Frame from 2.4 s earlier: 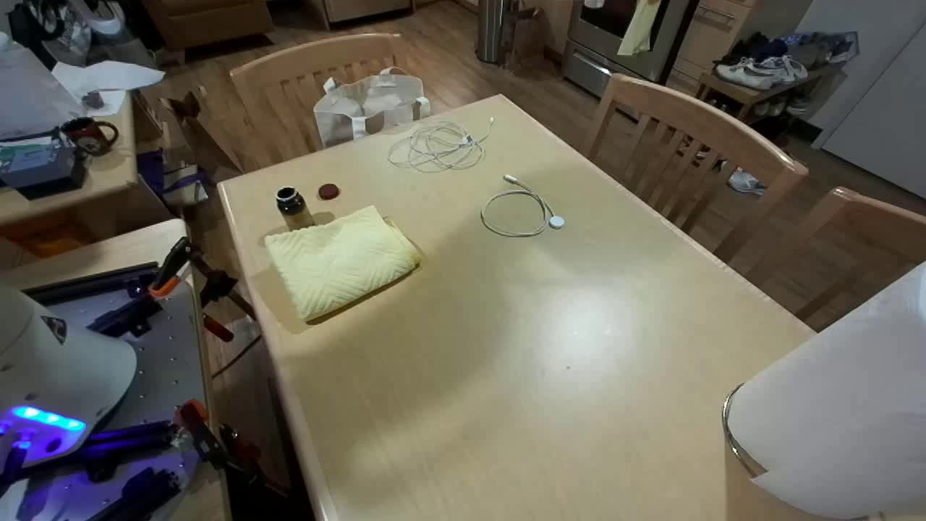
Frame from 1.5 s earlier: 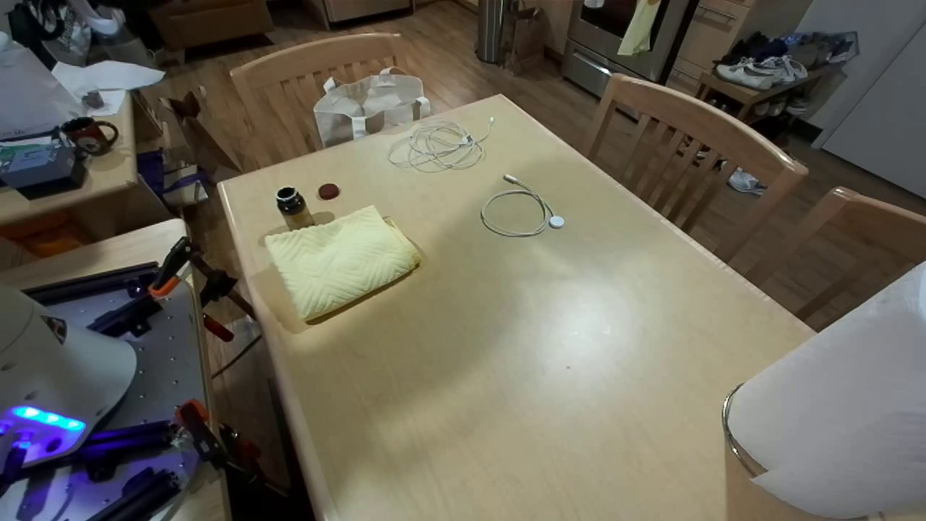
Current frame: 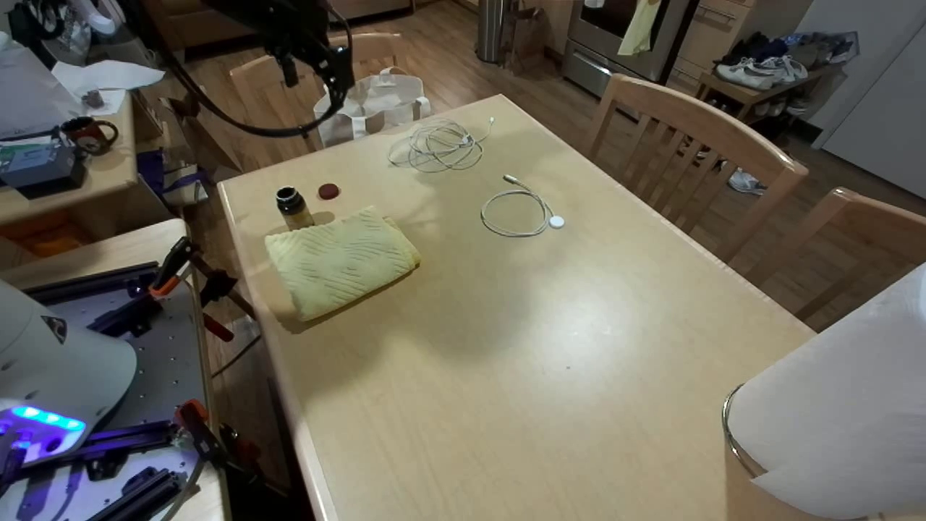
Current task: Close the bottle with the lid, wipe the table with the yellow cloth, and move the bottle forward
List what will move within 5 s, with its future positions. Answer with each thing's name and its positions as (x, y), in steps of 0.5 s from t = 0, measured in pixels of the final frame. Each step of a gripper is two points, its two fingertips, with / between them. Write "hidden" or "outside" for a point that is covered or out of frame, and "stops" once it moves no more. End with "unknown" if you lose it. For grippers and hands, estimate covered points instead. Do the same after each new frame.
dark red bottle lid: (328, 191) (328, 191) (328, 191) (328, 191) (328, 191) (328, 190) (324, 181) (316, 166) (296, 163) (272, 168) (269, 180)
gripper: (336, 110)/(295, 88) (344, 155)/(306, 141) (346, 169)/(309, 156) (340, 191)/(304, 179) (340, 199)/(311, 189) (335, 192)/(318, 187) (332, 197)/(316, 190) (323, 180)/(307, 173) (305, 168)/(290, 159) (277, 174)/(267, 162) (269, 187)/(261, 176)

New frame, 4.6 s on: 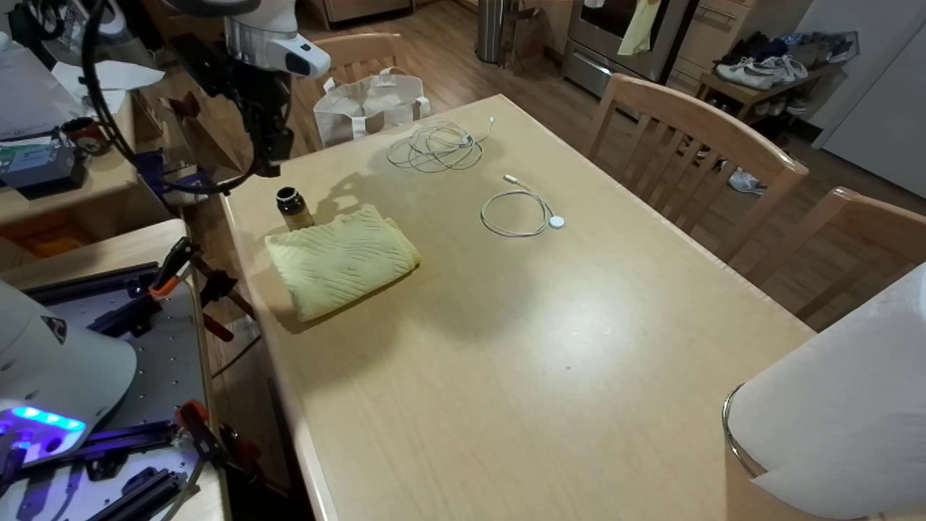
dark red bottle lid: (268, 169) (269, 183) (274, 186) (279, 188) (282, 190) (282, 190) (282, 190) (281, 191) (282, 190) (285, 188) (289, 187)
gripper: (273, 176)/(263, 164) (273, 189)/(265, 178) (285, 191)/(278, 181) (286, 198)/(280, 187) (289, 196)/(282, 185) (289, 196)/(283, 185) (288, 197)/(282, 185) (287, 198)/(281, 187) (288, 196)/(282, 185) (290, 194)/(282, 184) (296, 191)/(286, 180)

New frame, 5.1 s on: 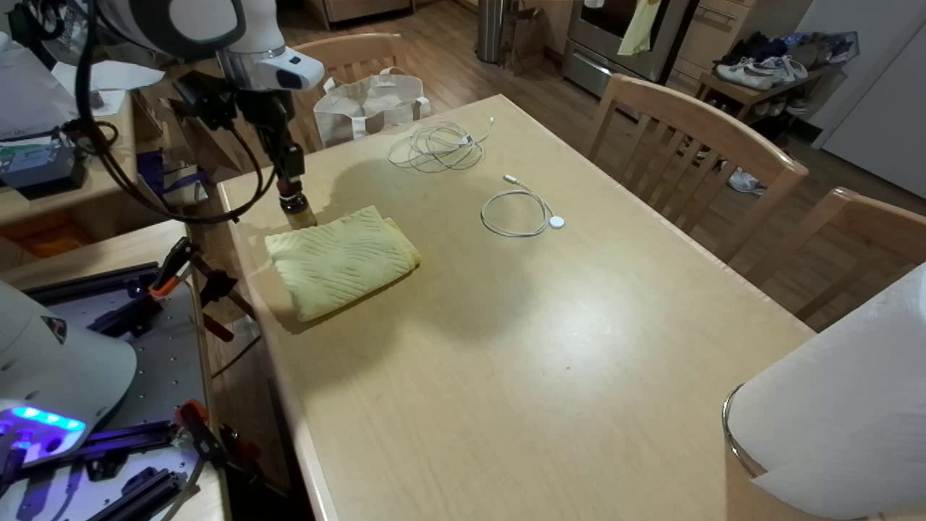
gripper: (296, 191)/(286, 181) (295, 193)/(286, 183) (294, 197)/(285, 186) (293, 197)/(284, 186) (293, 197)/(284, 186) (295, 198)/(280, 180) (295, 187)/(274, 161) (302, 191)/(276, 158) (305, 215)/(280, 182) (317, 225)/(296, 196) (308, 249)/(295, 218)

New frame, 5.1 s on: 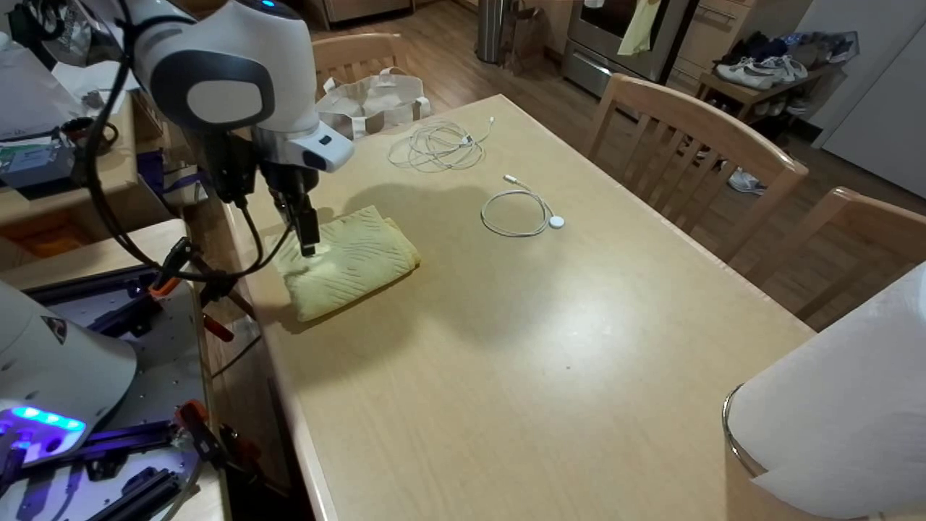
folded yellow cloth: (342, 262) (343, 262) (344, 257) (346, 256) (348, 264) (342, 298) (333, 340) (363, 283) (369, 279) (374, 279) (359, 304)
gripper: (308, 253)/(294, 222) (306, 255)/(298, 237) (311, 239)/(310, 236) (317, 240)/(316, 237) (319, 252)/(318, 250) (307, 296)/(307, 293) (302, 325)/(302, 321) (341, 260)/(341, 257) (372, 226)/(370, 223) (374, 237)/(373, 234) (357, 273)/(356, 270)

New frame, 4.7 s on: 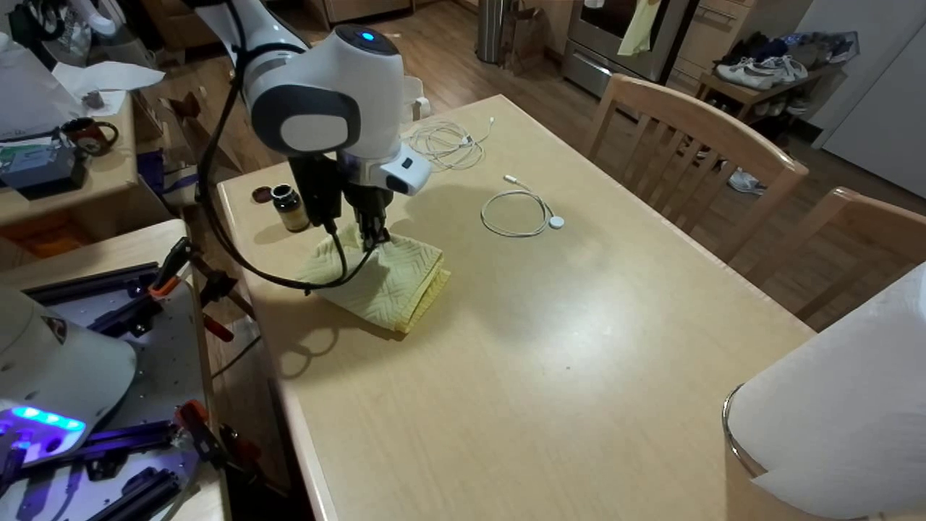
folded yellow cloth: (376, 279) (345, 323) (345, 317) (381, 300) (393, 305) (396, 309) (365, 315) (334, 321) (322, 316) (327, 302) (327, 301)
gripper: (370, 251)/(368, 249) (346, 287)/(345, 284) (346, 278)/(345, 275) (393, 259)/(392, 255) (420, 277)/(419, 273) (407, 282)/(406, 279) (361, 296)/(361, 292) (333, 299)/(333, 295) (333, 290)/(329, 268) (351, 254)/(329, 220) (342, 178)/(303, 158)

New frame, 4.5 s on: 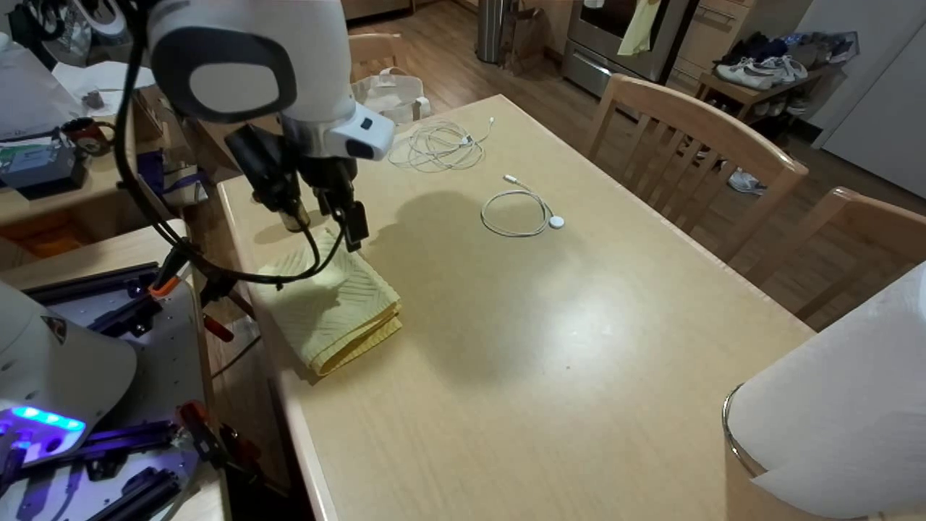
gripper: (352, 250)/(329, 217) (339, 173)/(300, 153) (310, 103)/(263, 98) (323, 114)/(274, 113) (318, 136)/(270, 132) (306, 146)/(257, 141) (302, 155)/(252, 149) (287, 176)/(235, 164) (309, 183)/(261, 172) (313, 190)/(266, 176) (304, 204)/(258, 188)

